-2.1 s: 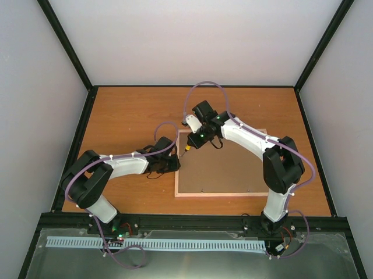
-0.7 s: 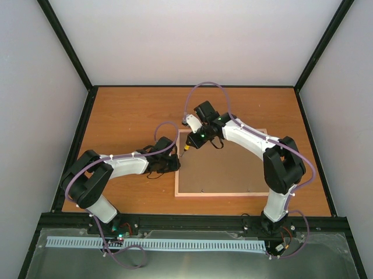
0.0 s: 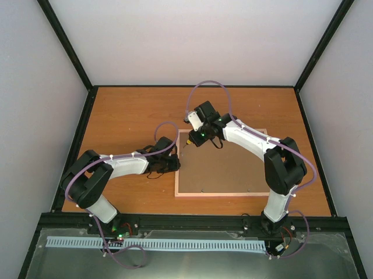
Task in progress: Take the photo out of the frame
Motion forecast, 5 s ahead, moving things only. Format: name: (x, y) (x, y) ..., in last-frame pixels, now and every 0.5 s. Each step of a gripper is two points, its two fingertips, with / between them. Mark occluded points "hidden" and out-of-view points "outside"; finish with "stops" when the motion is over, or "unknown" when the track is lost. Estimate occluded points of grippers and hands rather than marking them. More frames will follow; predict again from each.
pink picture frame with photo: (223, 162) (221, 160) (219, 158) (217, 157) (217, 157) (216, 156) (211, 156) (205, 162) (203, 166) (206, 166) (207, 166)
yellow-handled screwdriver: (189, 141) (198, 146) (218, 139) (249, 118) (263, 118) (262, 125) (259, 142) (254, 149) (246, 145) (219, 135) (195, 135)
robot's left gripper: (177, 167)/(180, 166) (176, 165)/(179, 165) (164, 151)/(173, 150) (179, 166)/(189, 167) (189, 196)/(198, 197) (180, 184)/(191, 183) (165, 160)/(175, 157) (166, 145)/(176, 142) (163, 157)/(173, 155) (169, 161)/(172, 160) (171, 160)/(174, 159)
robot's right gripper: (191, 139)/(193, 137) (199, 143)/(202, 141) (210, 144)/(212, 142) (249, 116)/(252, 115) (264, 116)/(267, 115) (262, 126)/(265, 124) (260, 142)/(262, 140) (251, 162)/(253, 160) (251, 145)/(253, 142) (222, 135)/(224, 132) (196, 132)/(198, 130)

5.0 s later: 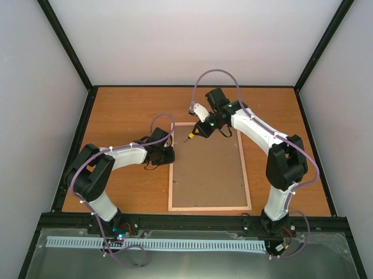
yellow-handled screwdriver: (193, 135) (185, 137) (184, 135) (183, 135) (185, 131) (191, 124) (199, 113) (210, 120) (197, 145) (185, 163) (182, 170)
robot's left gripper: (171, 159)/(174, 159) (172, 159)/(175, 159) (172, 159)/(175, 159) (172, 159)/(175, 159) (173, 158)/(176, 158) (173, 158)/(176, 158) (170, 158)/(173, 158) (162, 160)/(172, 159) (166, 187)/(173, 186) (167, 190)/(171, 189) (169, 189)/(172, 189)
robot's right gripper: (194, 133)/(195, 131) (186, 135)/(188, 133) (184, 134)/(186, 132) (184, 132)/(186, 130) (183, 129)/(186, 127) (191, 126)/(193, 123) (196, 110)/(198, 107) (212, 119)/(215, 117) (197, 153)/(199, 150) (187, 161)/(188, 159) (182, 170)/(183, 167)

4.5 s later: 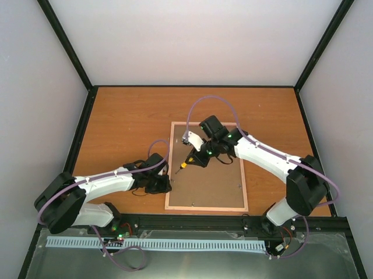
pink picture frame with photo: (206, 165) (207, 165) (207, 164) (207, 164) (208, 158) (201, 143) (201, 143) (201, 143) (203, 141) (207, 139) (215, 151)
yellow-handled screwdriver: (185, 164) (182, 171) (179, 172) (182, 161) (203, 149) (243, 125) (247, 122) (244, 121) (245, 128) (240, 144) (229, 150)
robot's left gripper: (167, 190)/(171, 189) (169, 189)/(172, 189) (169, 189)/(172, 189) (169, 189)/(172, 189) (170, 179)/(174, 179) (157, 142)/(167, 141) (162, 180)/(174, 176) (165, 179)/(176, 172) (165, 173)/(171, 167) (160, 154)/(164, 152) (165, 144)/(169, 144)
robot's right gripper: (186, 162)/(188, 159) (182, 170)/(183, 167) (179, 169)/(181, 166) (183, 159)/(185, 156) (203, 146)/(206, 143) (245, 122)/(248, 121) (248, 120)/(251, 118) (243, 119)/(246, 117) (247, 127)/(249, 125) (241, 146)/(243, 144) (232, 147)/(233, 144)

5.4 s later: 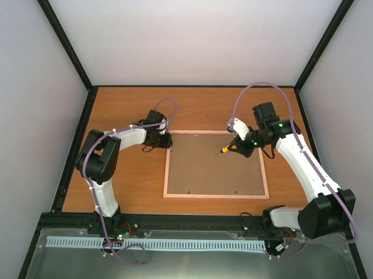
yellow-handled screwdriver: (226, 149) (209, 139) (188, 143) (180, 146) (178, 145) (178, 144) (178, 144) (191, 138) (205, 133) (224, 135) (228, 141)
robot's left gripper: (164, 144)/(172, 144) (161, 160)/(170, 159) (164, 168)/(170, 167) (167, 167)/(170, 166) (167, 167)/(170, 166) (168, 166)/(170, 166) (168, 166)/(170, 166) (167, 166)/(170, 166) (166, 166)/(169, 165) (168, 145)/(179, 146) (190, 131)/(197, 140)
robot's right gripper: (229, 148)/(231, 145) (215, 138)/(216, 135) (187, 142)/(189, 140) (180, 145)/(182, 142) (179, 144)/(181, 141) (180, 142)/(182, 139) (180, 141)/(182, 139) (185, 138)/(188, 136) (211, 131)/(213, 128) (235, 133)/(238, 131) (230, 143)/(233, 140)

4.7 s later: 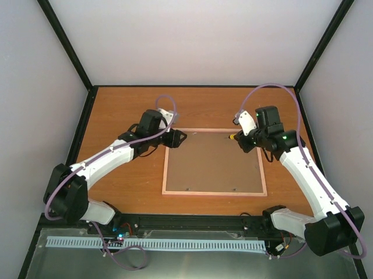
yellow-handled screwdriver: (234, 137) (222, 146) (216, 152) (215, 152) (202, 150) (169, 154) (145, 169) (143, 173) (143, 174) hidden (143, 174)
robot's left gripper: (177, 133)/(187, 137) (199, 135)/(204, 146) (218, 150)/(219, 159) (218, 155)/(218, 158) (210, 155)/(211, 158) (164, 153)/(167, 153) (144, 169)/(147, 168) (140, 175)/(145, 173) (140, 171)/(150, 168) (163, 157)/(178, 161) (184, 176)/(196, 192)
robot's right gripper: (236, 137)/(239, 134) (225, 146)/(227, 143) (219, 152)/(220, 149) (219, 152)/(220, 149) (220, 147)/(225, 139) (224, 152)/(229, 143) (223, 191)/(224, 181) (224, 198)/(223, 189) (224, 197)/(223, 189) (224, 195)/(224, 192) (219, 188)/(219, 185)

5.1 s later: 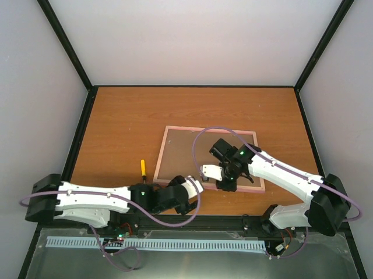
pink picture frame with photo: (210, 158) (209, 159) (209, 158) (210, 153) (213, 137) (220, 116) (211, 134) (208, 148) (206, 153) (200, 155) (195, 156)
robot's left gripper: (189, 181)/(199, 200) (198, 177)/(201, 195) (204, 177)/(204, 187) (207, 174)/(206, 178) (216, 144)/(218, 149) (215, 110)/(219, 114) (200, 119)/(203, 119) (184, 135)/(186, 133) (178, 146)/(180, 144) (170, 154)/(172, 152) (152, 166)/(161, 159)
robot's right gripper: (219, 187)/(219, 184) (218, 187)/(218, 184) (216, 187)/(216, 184) (215, 176)/(216, 165) (258, 108)/(274, 94) (267, 97)/(285, 84) (261, 105)/(277, 94) (251, 127)/(264, 118) (246, 148)/(257, 142) (238, 158)/(246, 154) (228, 159)/(236, 155)

